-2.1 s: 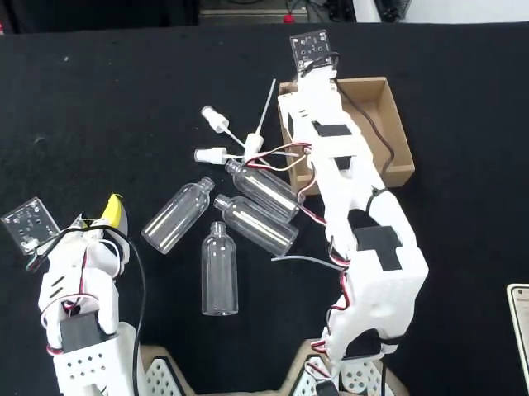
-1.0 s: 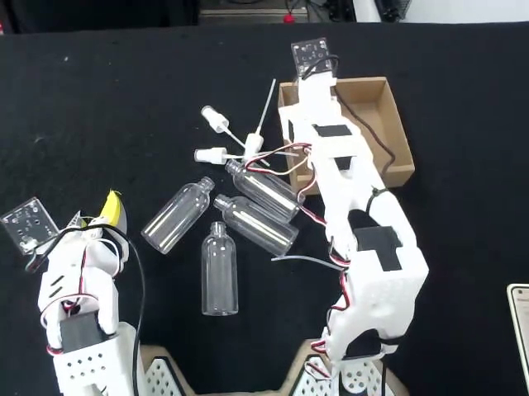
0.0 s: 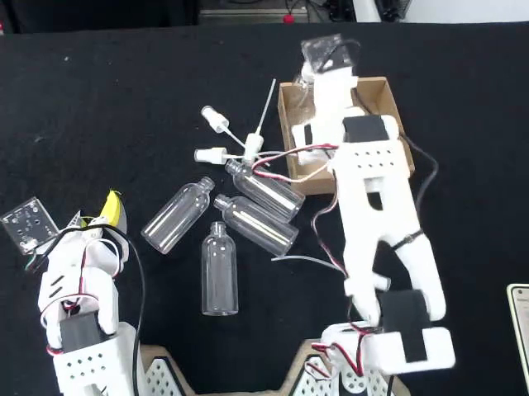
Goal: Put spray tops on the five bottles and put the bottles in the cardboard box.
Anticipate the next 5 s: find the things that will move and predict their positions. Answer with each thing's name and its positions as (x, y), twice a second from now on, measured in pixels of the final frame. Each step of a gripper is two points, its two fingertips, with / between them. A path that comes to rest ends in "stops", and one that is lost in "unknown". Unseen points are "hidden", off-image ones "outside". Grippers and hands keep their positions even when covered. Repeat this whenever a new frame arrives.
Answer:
right gripper: (304, 120)/(341, 111) (250, 162)/(273, 145) (250, 162)/(268, 148) (253, 160)/(270, 147) (255, 162)/(271, 149) (257, 164)/(271, 151) (259, 165)/(273, 152) (258, 152)/(271, 143) (251, 151)/(264, 141) (250, 154)/(264, 144) (254, 156)/(267, 145)

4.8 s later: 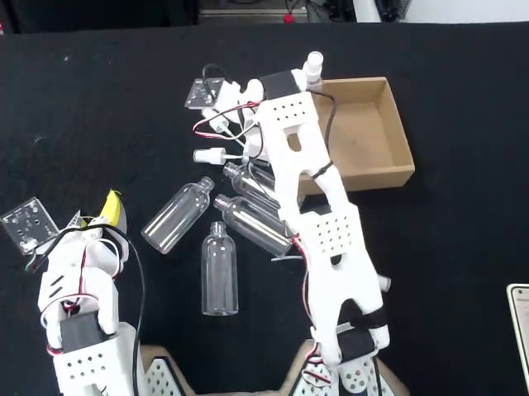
right gripper: (251, 157)/(264, 146) (258, 154)/(270, 144) (259, 153)/(271, 143) (260, 153)/(272, 143) (257, 152)/(269, 142) (247, 153)/(260, 141) (251, 158)/(264, 146) (258, 154)/(271, 142) (254, 144)/(268, 133) (257, 157)/(270, 146) (253, 159)/(266, 146)

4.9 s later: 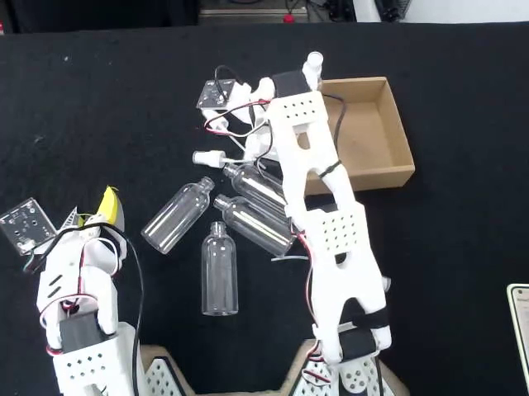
white spray top with tube: (228, 160) (228, 160) (228, 162) (223, 167) (219, 162) (223, 126) (250, 120) (289, 126) hidden (167, 294) (168, 295)
left gripper: (77, 206)/(108, 186) (77, 206)/(108, 186) (77, 206)/(108, 186) (76, 206)/(108, 186) (76, 206)/(108, 186) (77, 206)/(108, 186) (77, 207)/(109, 186) (59, 216)/(86, 192) (18, 238)/(37, 206) (9, 250)/(26, 218) (20, 248)/(41, 218)
right gripper: (257, 160)/(270, 147) (237, 155)/(250, 142) (211, 170)/(222, 152) (207, 172)/(214, 156) (203, 164)/(209, 151) (206, 127)/(214, 113) (235, 120)/(243, 106) (243, 170)/(254, 155) (176, 252)/(191, 241) (147, 276)/(166, 262) (168, 264)/(196, 244)

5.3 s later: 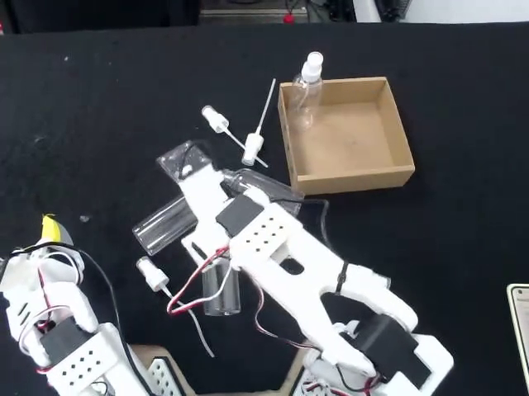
clear plastic bottle: (220, 271) (221, 273) (239, 275) (335, 260) (413, 263) (451, 276) (457, 276) (465, 276) (467, 268) (469, 259) (470, 250)
right gripper: (202, 257)/(233, 239) (200, 266)/(234, 252) (218, 269)/(250, 253) (317, 247)/(352, 240) (396, 243)/(432, 246) (434, 252)/(469, 259) (440, 254)/(474, 262) (449, 256)/(484, 263) (450, 251)/(485, 259) (452, 247)/(486, 255) (453, 243)/(488, 251)

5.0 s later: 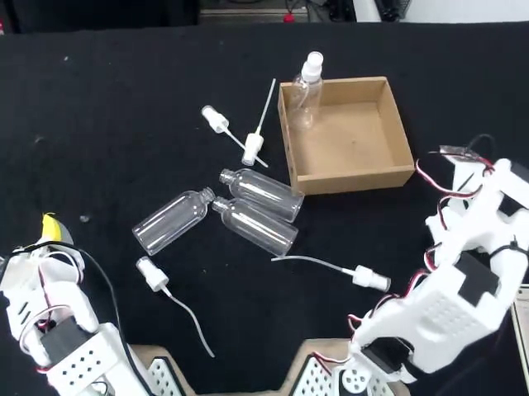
white spray top with tube: (168, 295) (168, 295) (168, 295) (168, 295) (168, 295) (168, 295) (168, 295) (168, 295) (150, 297) (59, 265) hidden
clear plastic bottle: (470, 250) (470, 250) (475, 250) (484, 246) (465, 241) (445, 235) (430, 231) (430, 231) (430, 231) (424, 232) (418, 232)
left gripper: (21, 247)/(45, 215) (21, 247)/(45, 215) (21, 247)/(45, 215) (21, 247)/(45, 215) (60, 256)/(90, 225) (98, 265)/(135, 236) (129, 275)/(171, 246) (132, 287)/(172, 258) (126, 281)/(148, 268) (40, 243)/(55, 236) (20, 241)/(36, 234)
right gripper: (453, 243)/(488, 251) (453, 243)/(488, 252) (458, 243)/(493, 252) (471, 222)/(507, 231) (453, 217)/(488, 227) (435, 211)/(470, 223) (420, 207)/(455, 220) (420, 207)/(455, 220) (420, 207)/(455, 220) (412, 208)/(449, 220) (407, 208)/(443, 219)

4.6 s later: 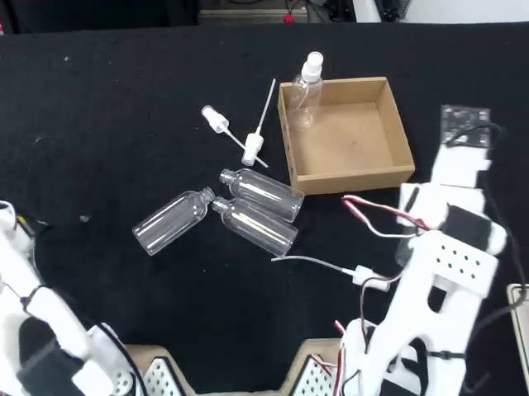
white spray top with tube: (30, 254) hidden hidden hidden hidden hidden (116, 142) (196, 102) (247, 92) (254, 111) (257, 141)
clear plastic bottle: (422, 232) (417, 232) (414, 232) (414, 232) (378, 219) (336, 205) (294, 193) (267, 194) stops
left gripper: (12, 231)/(26, 224) (23, 244)/(39, 237) (32, 256)/(48, 248) (34, 262)/(50, 255) (52, 220)/(70, 212) (72, 170)/(93, 162) (104, 117)/(130, 111) (180, 75)/(213, 75) (233, 67)/(269, 73) (242, 83)/(280, 94) (246, 106)/(291, 123)
right gripper: (410, 208)/(446, 219) (406, 208)/(442, 219) (403, 209)/(439, 219) (403, 209)/(439, 219) (362, 200)/(400, 203) (316, 190)/(356, 184) (269, 182)/(311, 167) (240, 189)/(284, 165) (238, 198)/(281, 170) stops

